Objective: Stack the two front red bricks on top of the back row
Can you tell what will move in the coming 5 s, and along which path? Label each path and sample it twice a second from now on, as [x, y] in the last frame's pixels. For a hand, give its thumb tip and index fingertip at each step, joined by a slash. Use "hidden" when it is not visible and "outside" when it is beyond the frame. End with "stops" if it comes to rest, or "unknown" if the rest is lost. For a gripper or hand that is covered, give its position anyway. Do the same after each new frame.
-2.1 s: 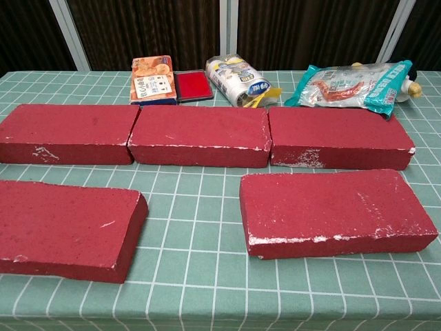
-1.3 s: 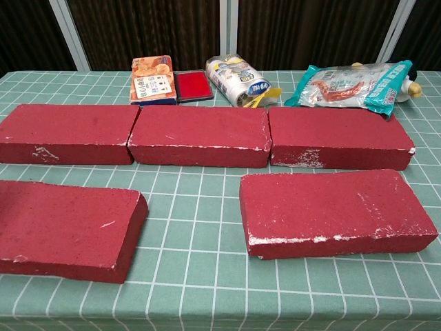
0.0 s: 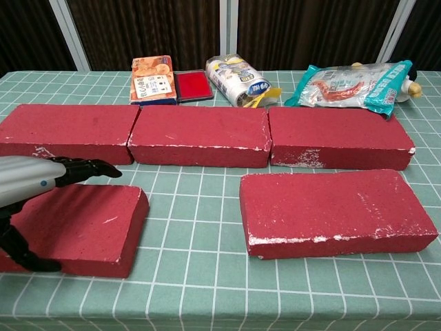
red brick: [49, 226] [51, 220] [49, 217] [56, 186] [75, 133] [91, 119] [103, 115] [112, 111] [119, 114] [121, 113] [123, 117]
left robot hand: [59, 266]/[121, 174] [64, 261]/[121, 176] [60, 260]/[121, 173] [70, 226]/[128, 142] [96, 165]/[142, 93] [114, 145]/[153, 84] [124, 139]/[162, 83] [132, 134]/[170, 78] [138, 137]/[177, 83] [141, 136]/[178, 81] [142, 141]/[181, 85]

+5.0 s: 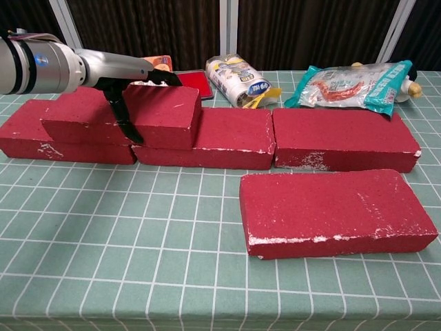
red brick with chipped white edge: [333, 213] [333, 213] [333, 213] [333, 213] [333, 213] [333, 213] [332, 212] [326, 208] [325, 209] [325, 211] [323, 192]
left robot hand: [142, 141]/[181, 85] [143, 139]/[182, 83] [144, 139]/[183, 81] [118, 136]/[158, 71] [25, 138]/[76, 52] outside outside outside outside outside outside
right robot hand: outside outside outside outside outside [434, 201]/[382, 119] [398, 244]/[321, 161] [367, 252]/[303, 169] [358, 248]/[300, 167] [350, 246]/[295, 167] [345, 226]/[293, 150]

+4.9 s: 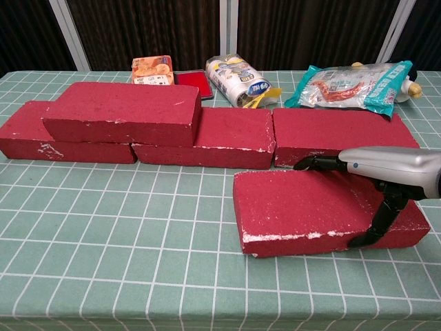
red brick: [123, 114] [123, 114] [123, 114] [123, 114] [123, 114] [119, 114] [118, 114] [116, 114] [114, 114] stops
red brick with chipped white edge: [326, 210] [314, 119] [289, 99] [276, 113] [270, 113] [267, 114] [269, 115] [264, 116] [260, 115] stops
right robot hand: [349, 244]/[295, 168] [331, 154]/[286, 78] [302, 123]/[267, 65] [288, 134]/[257, 80] [283, 134]/[253, 81] [280, 134]/[250, 81] [281, 136]/[251, 82] [276, 137]/[246, 84] [272, 136]/[244, 82] stops

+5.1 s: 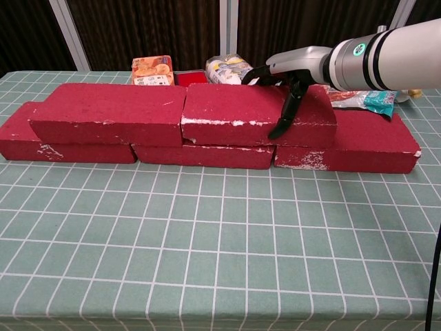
left robot hand: outside outside outside outside outside outside [0, 172]/[24, 77] [90, 163]/[123, 74] [123, 142]/[152, 65] [134, 139]/[162, 63] [138, 137]/[165, 62]
right robot hand: [269, 137]/[243, 83] [269, 138]/[241, 82] [273, 143]/[243, 84] [273, 143]/[243, 84] [271, 143]/[242, 85] [269, 136]/[242, 79] [288, 117]/[267, 54] [349, 92]/[328, 28] [435, 78]/[440, 14] outside outside

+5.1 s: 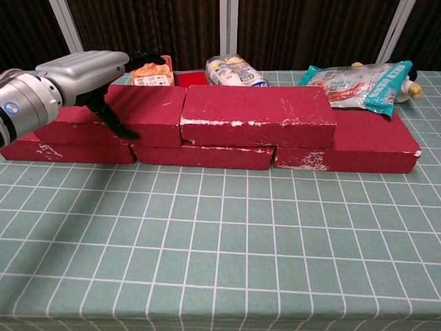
left robot hand: [139, 137]/[165, 62] [140, 135]/[164, 62] [128, 136]/[155, 64] [104, 136]/[133, 63] [97, 137]/[125, 64] [109, 137]/[137, 65] [115, 134]/[144, 63] [118, 134]/[147, 62] [87, 131]/[116, 57] [34, 125]/[60, 48] [0, 121]/[21, 43]

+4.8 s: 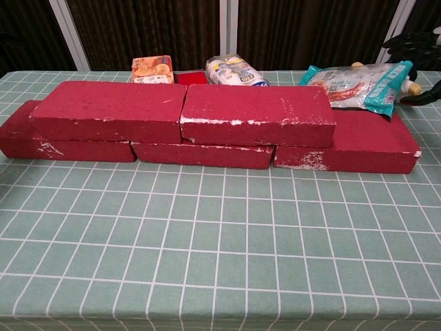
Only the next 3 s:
right robot hand: [401, 101]/[383, 46] [347, 110]/[325, 64] [331, 109]/[312, 59] [328, 106]/[311, 55] [345, 88]/[329, 30] outside outside

